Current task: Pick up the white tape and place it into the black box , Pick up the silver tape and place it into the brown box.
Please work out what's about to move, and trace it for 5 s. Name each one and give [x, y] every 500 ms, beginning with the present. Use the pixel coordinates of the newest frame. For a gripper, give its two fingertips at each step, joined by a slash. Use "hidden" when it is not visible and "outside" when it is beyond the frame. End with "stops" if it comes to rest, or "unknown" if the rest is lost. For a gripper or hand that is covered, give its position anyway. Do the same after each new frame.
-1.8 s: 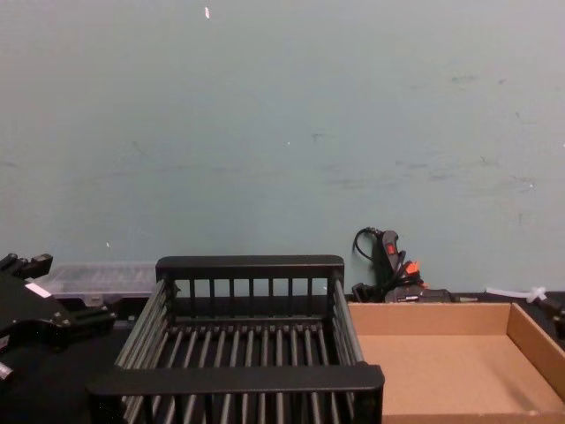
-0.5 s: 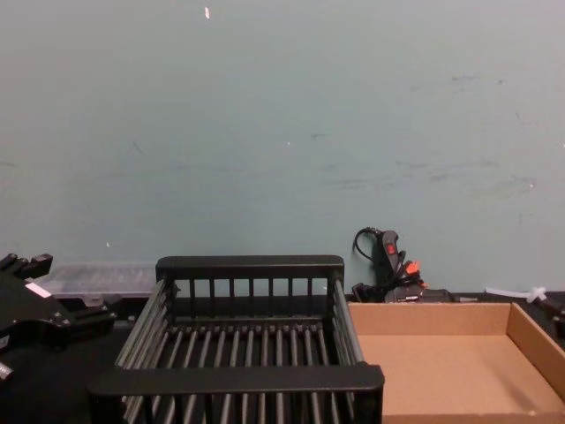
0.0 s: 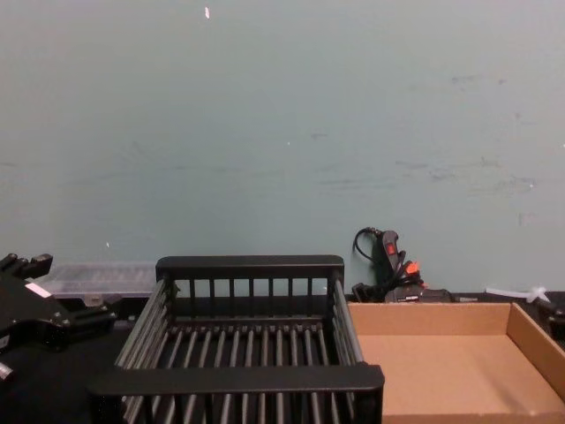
robot's right gripper: [543, 297]/outside [514, 320]/outside [481, 358]/[545, 326] [471, 417]/[535, 379] outside outside outside outside outside outside outside

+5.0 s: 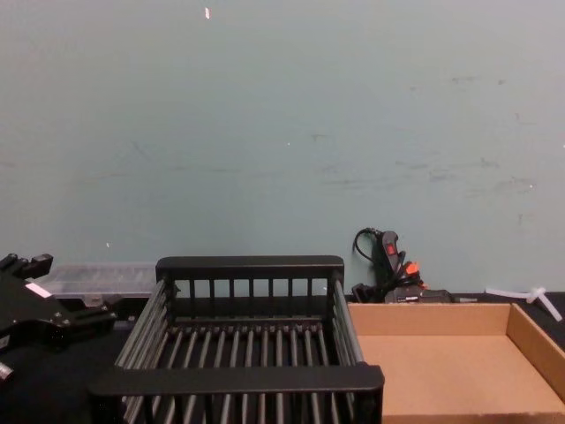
silver tape roll: hidden hidden hidden hidden hidden [497, 375] [501, 323] [487, 318] [471, 339] [465, 358] [465, 373]
robot's right gripper: outside outside outside outside [495, 418]/[505, 412] [509, 335]/[519, 330] [516, 286]/[525, 282] [500, 283]/[508, 280] [481, 309]/[490, 305] [475, 321]/[483, 318] [468, 323]/[488, 315]

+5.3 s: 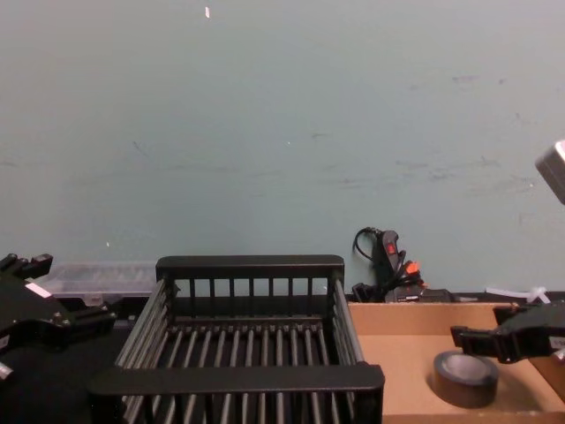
robot's right gripper: [459, 327]/[494, 312] [449, 332]/[505, 308] [452, 319]/[509, 297] [455, 314]/[513, 291] [459, 355]/[518, 325] [424, 417]/[480, 376] outside/[428, 388] outside/[394, 412] outside outside outside

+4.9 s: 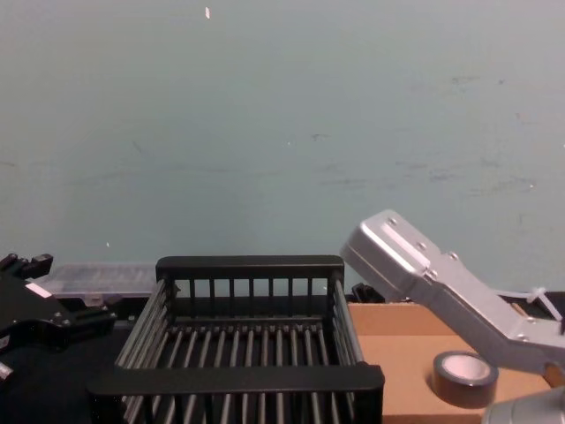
white tape roll: hidden hidden hidden hidden hidden hidden hidden hidden hidden [283, 409] [301, 329]
robot's right gripper: outside outside outside outside outside outside outside outside outside [311, 359]/[318, 353] [326, 283]/[333, 278]

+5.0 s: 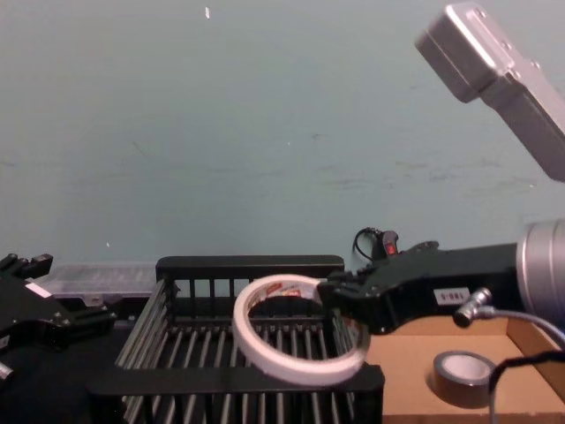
white tape roll: [301, 329] [306, 298] [297, 296] [286, 317] [282, 344] [278, 370] [277, 375] stops
robot's right gripper: [326, 283]/[333, 278] [332, 252]/[339, 248] [323, 257]/[329, 253] [303, 279]/[309, 275] [295, 292]/[301, 288] [291, 294]/[303, 286] [277, 302]/[313, 278] [269, 305]/[321, 270] [308, 266]/[362, 231] [396, 274]/[454, 235] [463, 306]/[524, 261]

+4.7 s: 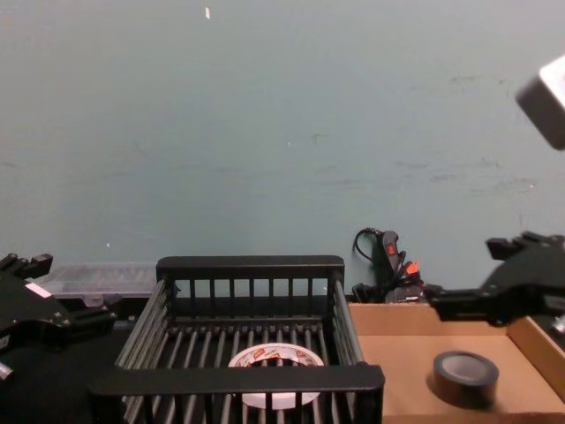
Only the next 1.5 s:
robot's right gripper: [428, 284]/[488, 244] [474, 319]/[534, 269] [477, 331]/[534, 278] [475, 329]/[533, 277]

